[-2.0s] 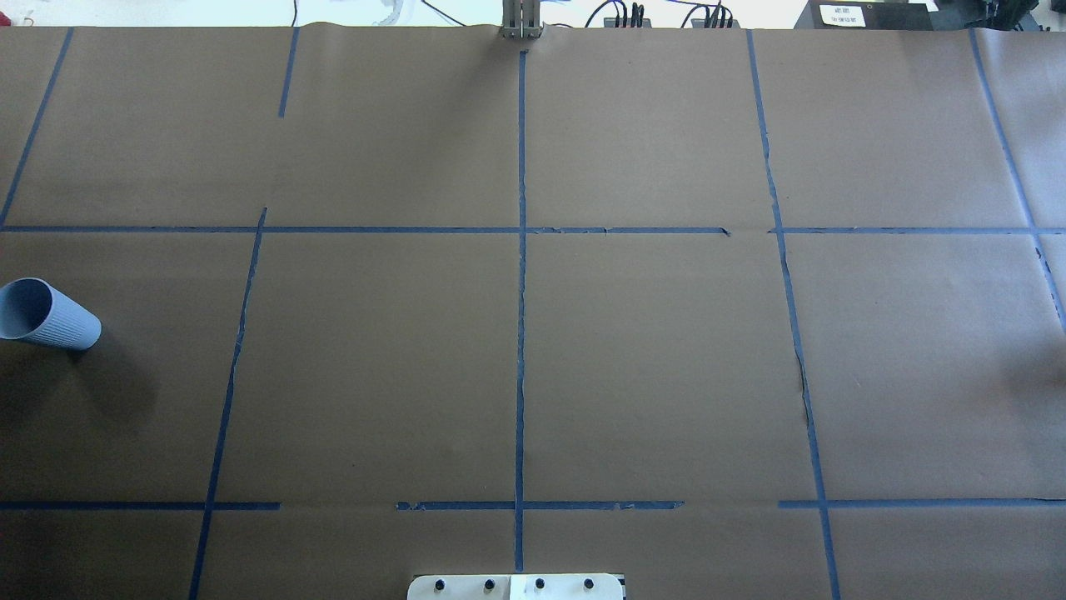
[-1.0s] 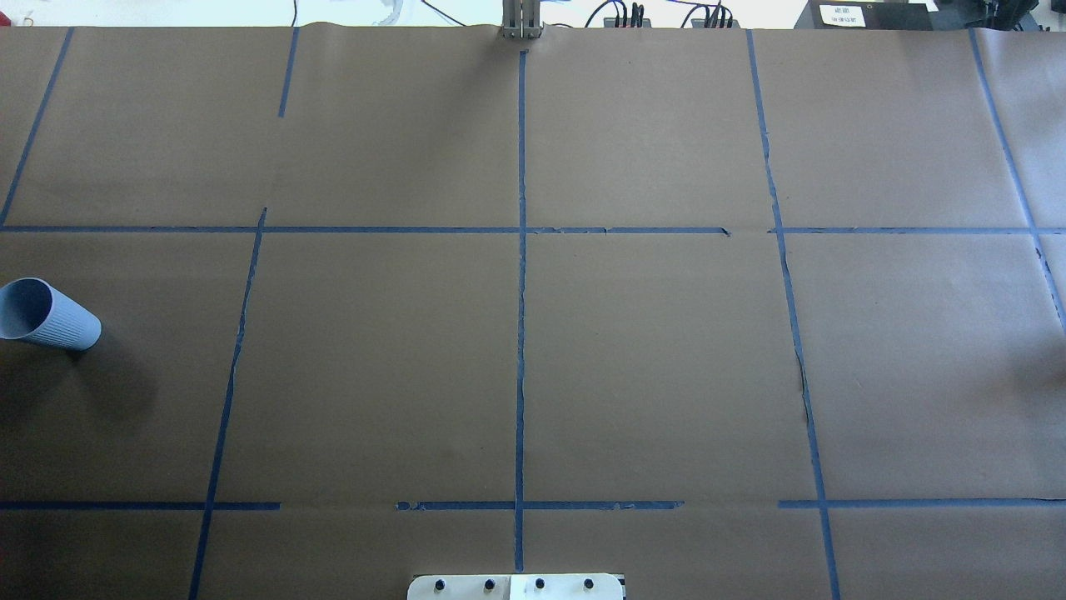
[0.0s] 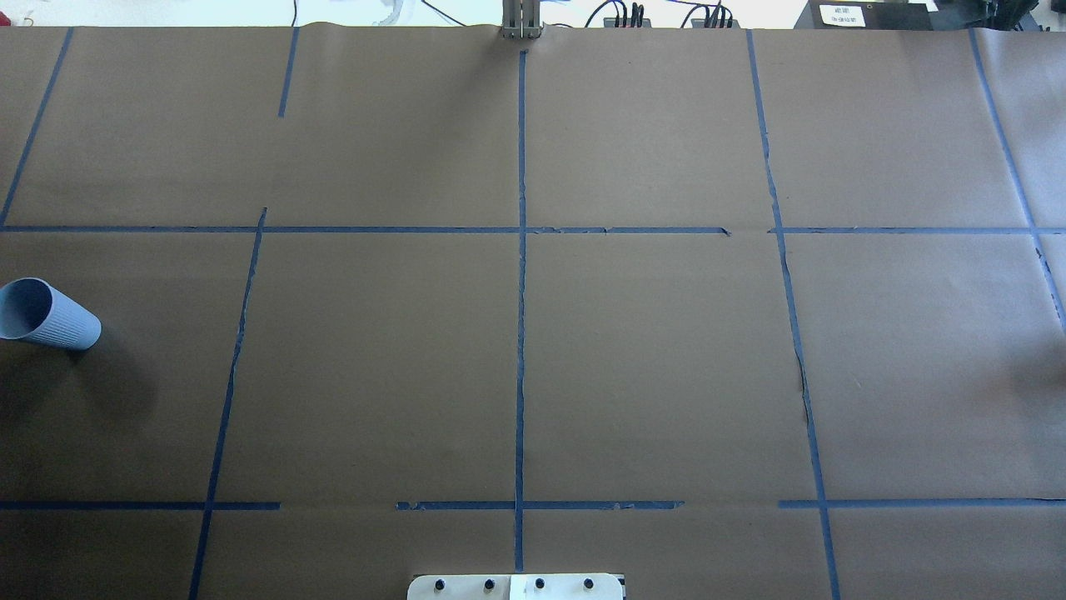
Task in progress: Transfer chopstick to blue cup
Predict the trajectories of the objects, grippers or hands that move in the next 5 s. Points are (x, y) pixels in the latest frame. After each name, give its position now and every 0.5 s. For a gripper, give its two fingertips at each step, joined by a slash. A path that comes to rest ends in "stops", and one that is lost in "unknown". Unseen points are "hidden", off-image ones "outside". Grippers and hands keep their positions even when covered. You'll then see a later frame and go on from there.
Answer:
blue cup: (48, 315) (48, 315) (48, 315) (68, 302) (220, 290) (438, 280) (508, 321) (515, 328) stops
robot's left gripper: outside outside outside/(26, 319) (14, 317)/(35, 319) (166, 248)/(169, 247) (415, 292)/(418, 291) (486, 335)/(489, 334) (487, 342)/(496, 341) (464, 310)/(518, 299) (440, 271)/(509, 253) (433, 254)/(502, 235)

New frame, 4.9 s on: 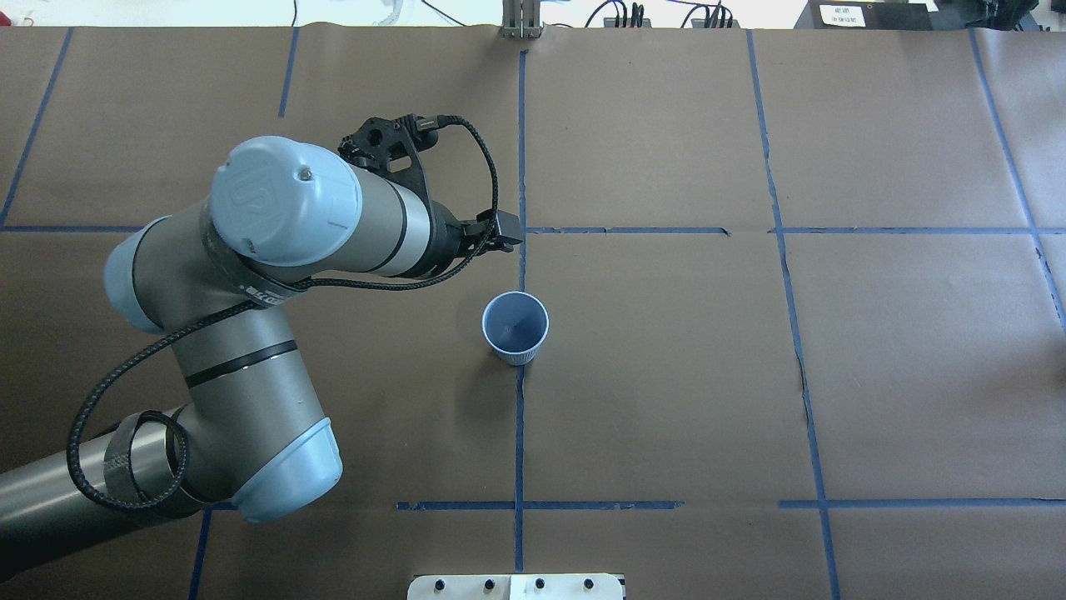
pink chopstick: hidden hidden hidden hidden hidden hidden hidden hidden (898, 68) (750, 138) (588, 215)
robot's left gripper: (436, 261)/(505, 243) (421, 228)/(490, 207) (415, 227)/(485, 205) (411, 223)/(481, 201) (323, 189)/(394, 173) (165, 146)/(236, 139) (135, 149)/(207, 147) (84, 140)/(156, 148) (47, 138)/(119, 153) (25, 151)/(97, 168) (23, 153)/(94, 171)
robot's right gripper: outside outside outside outside outside outside outside outside (942, 3)/(947, 3) (643, 100)/(648, 100) (548, 193)/(554, 192)

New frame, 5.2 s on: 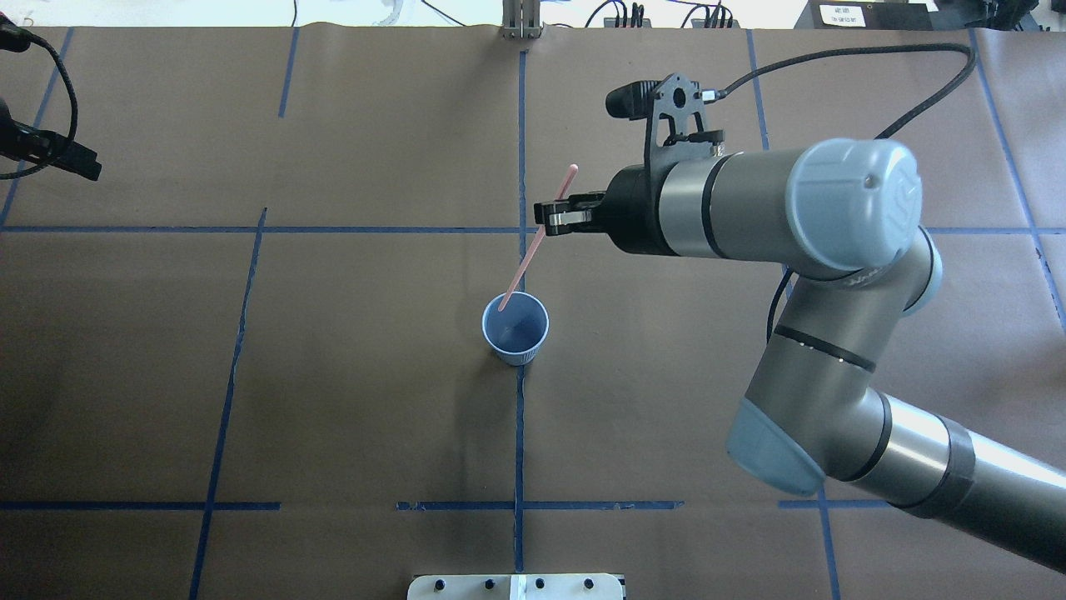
pink chopstick: (538, 238) (528, 271) (528, 301) (528, 290) stops
robot's left gripper: (23, 153)/(93, 172) (24, 153)/(94, 172) (23, 154)/(94, 172) outside/(63, 169) outside outside outside outside outside outside outside
robot's right gripper: (534, 214)/(539, 213) (521, 251)/(527, 250) (525, 267)/(534, 265) (573, 258)/(625, 248) (803, 182)/(863, 178) (1047, 179)/outside outside outside outside outside outside

